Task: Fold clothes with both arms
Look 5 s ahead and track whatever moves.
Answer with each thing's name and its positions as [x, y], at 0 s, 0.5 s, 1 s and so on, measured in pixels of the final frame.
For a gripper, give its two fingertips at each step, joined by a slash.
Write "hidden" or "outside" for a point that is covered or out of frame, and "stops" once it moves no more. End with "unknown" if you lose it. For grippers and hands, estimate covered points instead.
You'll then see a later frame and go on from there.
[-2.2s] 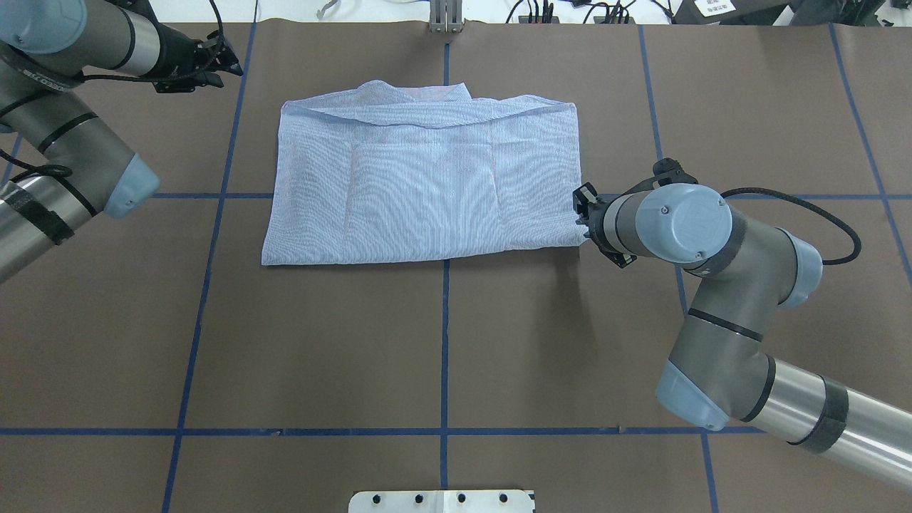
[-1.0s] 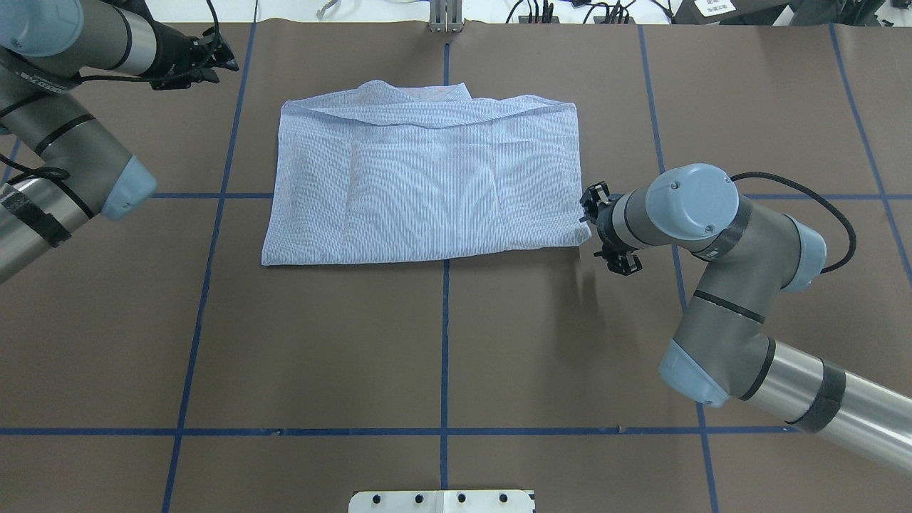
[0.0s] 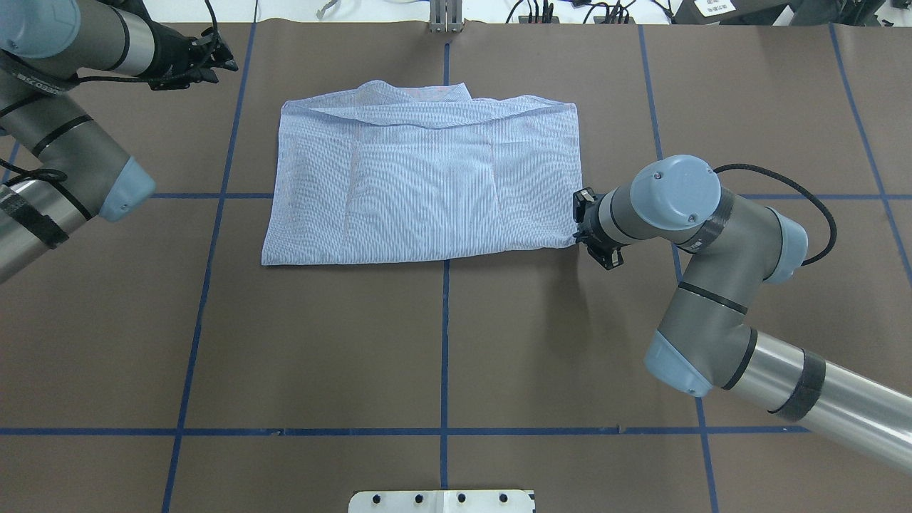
light blue striped shirt: [425, 177] [455, 210] [485, 243] [518, 311] [539, 361] stops
robot's left gripper: [216, 77]/[235, 66] [216, 77]/[235, 66] [218, 78]/[236, 67] [242, 90]/[261, 78] [298, 154]/[317, 138] [329, 268]/[352, 248] [331, 322]/[355, 303] [343, 341]/[368, 323] [346, 345]/[369, 328] stops
robot's right gripper: [578, 234]/[581, 240] [579, 235]/[579, 236] [620, 330]/[621, 331] [626, 495]/[627, 496] outside [593, 359]/[635, 417] [581, 235]/[616, 286] [587, 208]/[623, 255] stops

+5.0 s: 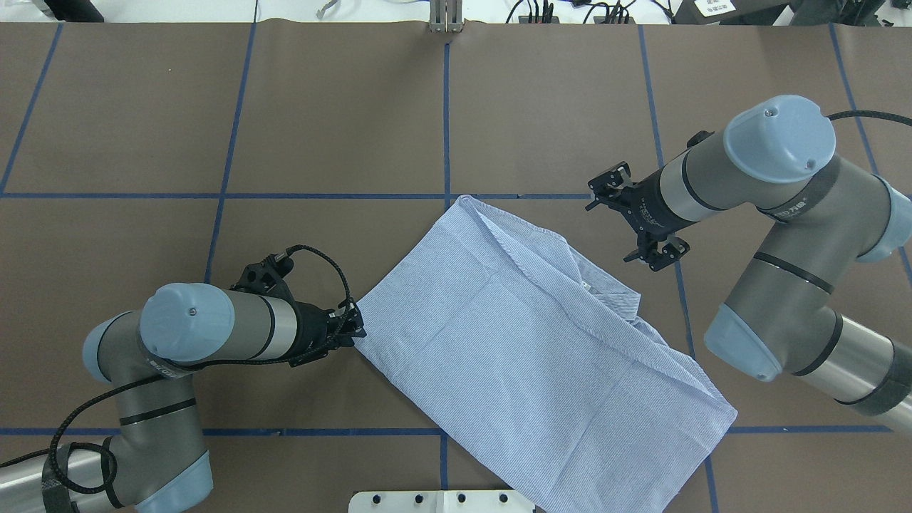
light blue striped shirt: [539, 361] [539, 361] [539, 361] [539, 361] [539, 361] [539, 361] [539, 361] [539, 361] [511, 335] [473, 302] [444, 275]
robot's left gripper: [351, 340]/[364, 330] [357, 331]/[357, 330] [349, 325]/[354, 322] [336, 331]/[360, 312] [341, 331]/[366, 311] [339, 332]/[364, 313] [336, 334]/[359, 315] [341, 329]/[354, 319] [342, 313]/[342, 313] [331, 209]/[331, 209] [342, 114]/[342, 114]

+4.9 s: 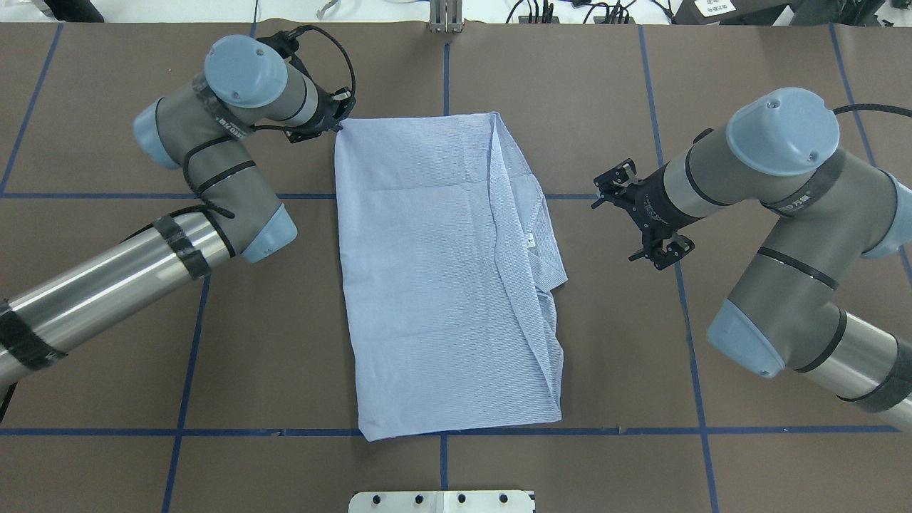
robot's left gripper: [337, 128]/[337, 128] [336, 100]/[357, 88] [308, 126]/[333, 110] [280, 146]/[305, 130] [275, 150]/[301, 134] [274, 150]/[301, 134] [274, 151]/[301, 134] [273, 151]/[300, 134] [273, 150]/[300, 133] [274, 151]/[300, 133] [287, 179]/[311, 157]
robot's right gripper: [596, 207]/[631, 254] [572, 201]/[607, 249] [534, 234]/[567, 283] [512, 290]/[539, 341] [501, 343]/[531, 392] [509, 356]/[540, 404] [513, 359]/[543, 406] [515, 364]/[537, 400] [520, 374]/[528, 388] [522, 378]/[522, 379] [524, 377]/[524, 378]

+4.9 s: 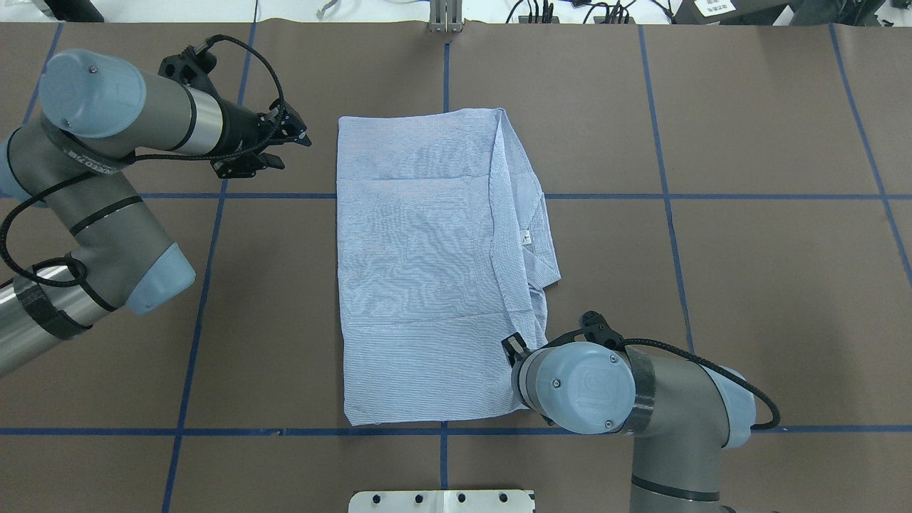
light blue striped shirt: [440, 269] [440, 269] [440, 269] [440, 269] [440, 267] [441, 253] [441, 212] [433, 190] [432, 175] [436, 166] [433, 163]
robot's left gripper: [283, 165]/[308, 144] [309, 256]/[333, 233] [334, 371]/[360, 349] [341, 408]/[366, 387] [355, 405]/[361, 399] [367, 363]/[368, 363] [357, 233]/[357, 233] [343, 147]/[343, 146] [355, 101]/[355, 101] [357, 94]/[358, 94] [350, 95]/[350, 95]
robot's right gripper: [522, 376]/[522, 377] [527, 379]/[527, 379] [526, 379]/[526, 380] [525, 379]/[525, 380] [524, 379]/[524, 380] [527, 350]/[528, 351] [532, 257]/[533, 258] [509, 158]/[509, 158] [500, 111]/[500, 112] [508, 104]/[509, 105] [508, 102]/[510, 104]

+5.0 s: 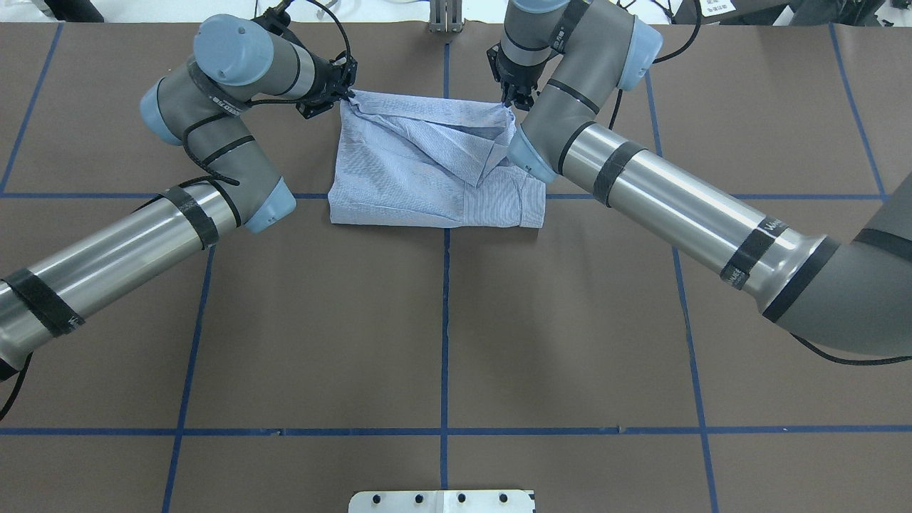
robot's left gripper: [349, 95]/[350, 95] [318, 75]/[336, 58] [287, 68]/[309, 47] [250, 87]/[272, 66] [241, 88]/[263, 67] stops
robot's right gripper: [508, 102]/[510, 104] [499, 62]/[521, 92] [501, 66]/[533, 105] [476, 108]/[502, 149] [462, 133]/[481, 177] [453, 158]/[470, 202] [457, 155]/[471, 194] [461, 153]/[469, 181] [460, 159]/[462, 167] stops

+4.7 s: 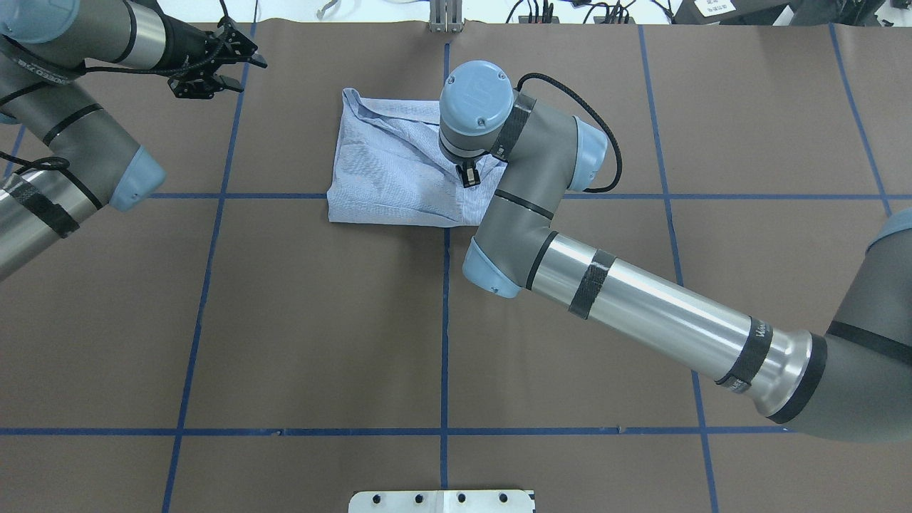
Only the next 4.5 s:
robot's right gripper: [458, 160]/[458, 160] [459, 145]/[459, 172] [469, 137]/[467, 182] [474, 145]/[472, 182] [472, 158]/[471, 175] [468, 169]/[468, 169] [466, 162]/[466, 162] [469, 146]/[468, 179] [474, 140]/[472, 186] [477, 141]/[475, 177]

